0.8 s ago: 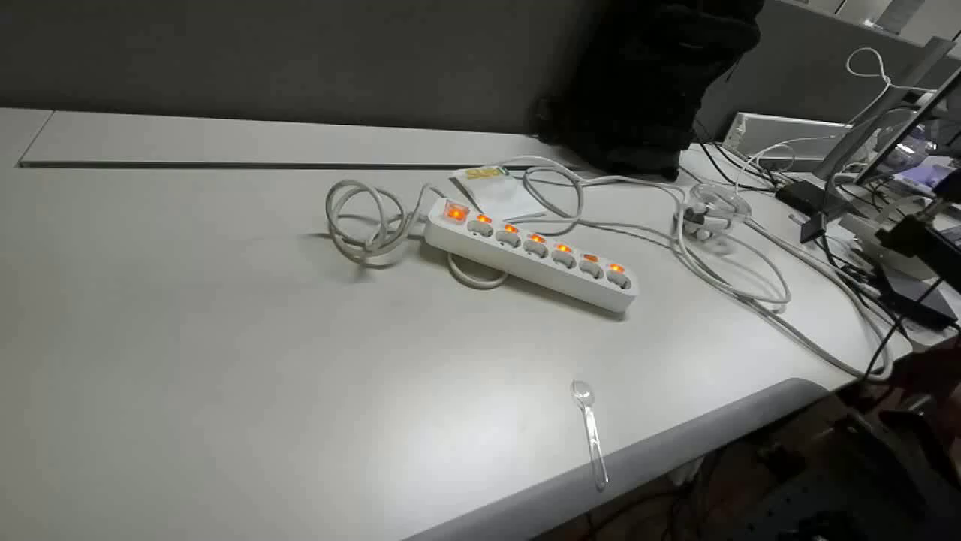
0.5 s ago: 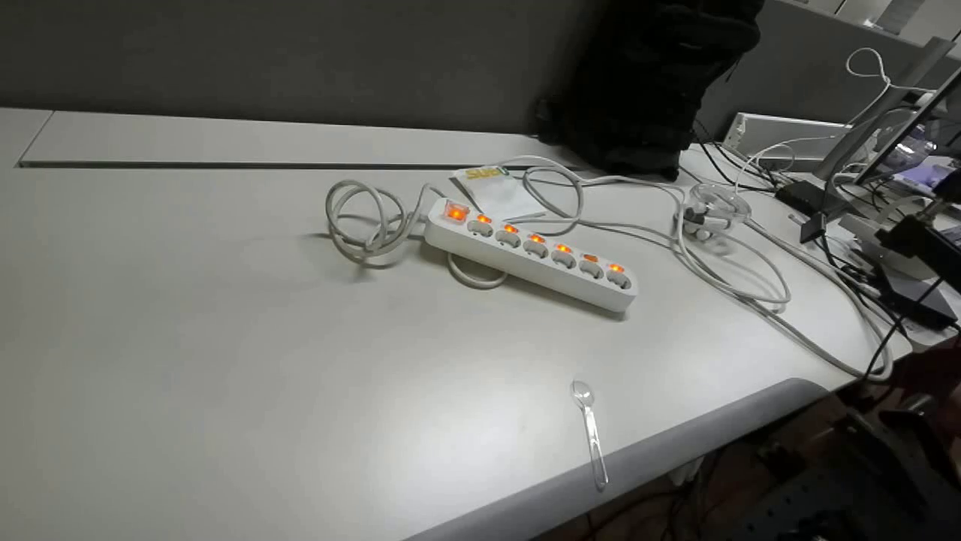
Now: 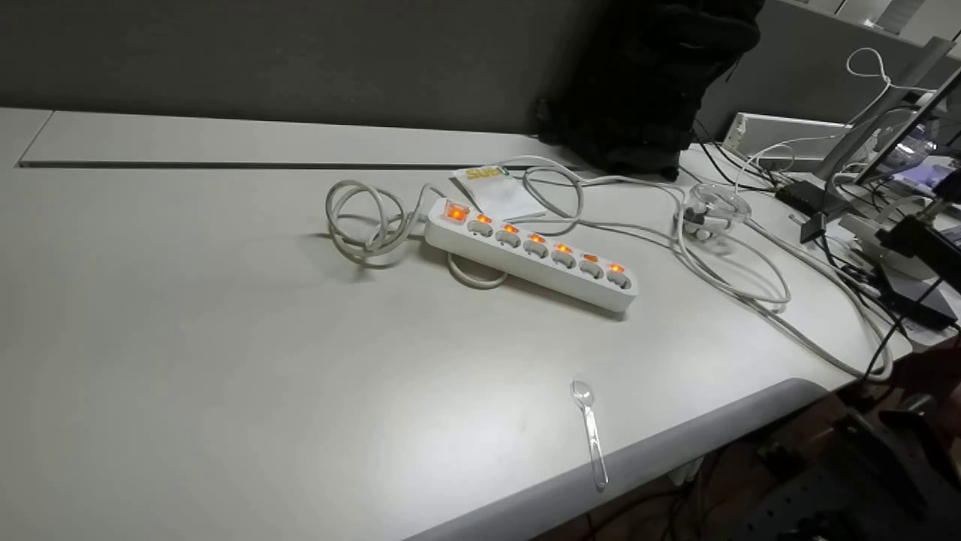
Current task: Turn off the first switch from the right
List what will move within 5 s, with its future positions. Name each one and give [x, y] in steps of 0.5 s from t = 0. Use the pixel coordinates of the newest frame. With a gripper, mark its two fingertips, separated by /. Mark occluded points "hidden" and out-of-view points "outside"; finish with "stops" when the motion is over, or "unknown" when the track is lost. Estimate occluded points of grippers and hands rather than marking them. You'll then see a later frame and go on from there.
gripper: outside outside outside outside [731, 0]/outside [726, 27]/[725, 26] [721, 112]/[720, 112] [699, 162]/[698, 162] [669, 174]/[668, 174] [636, 203]/[635, 203] [647, 205]/[646, 205]

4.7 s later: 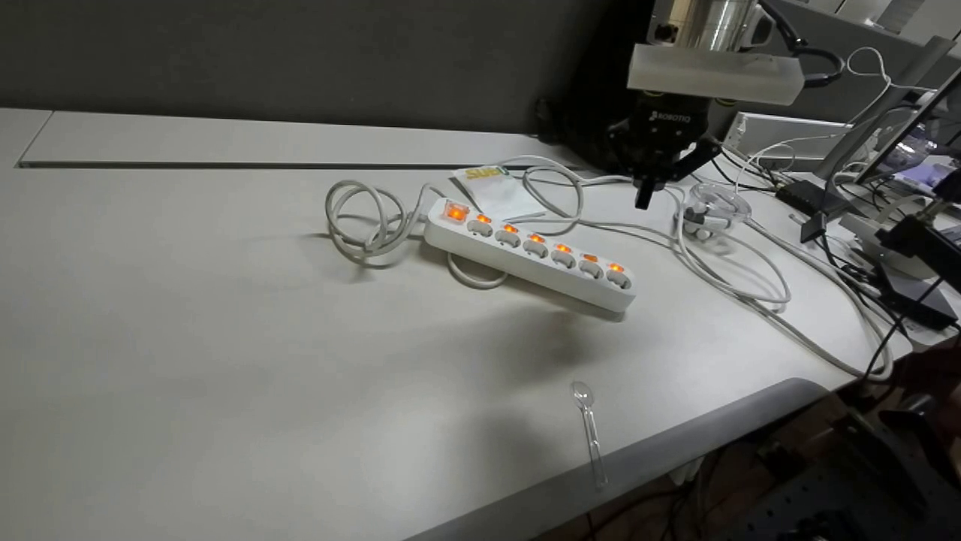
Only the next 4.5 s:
gripper: [641, 205]/[641, 204] [646, 206]/[646, 206] [658, 213]/[658, 213] [657, 241]/[657, 241] [636, 254]/[636, 254] [621, 259]/[621, 259] stops

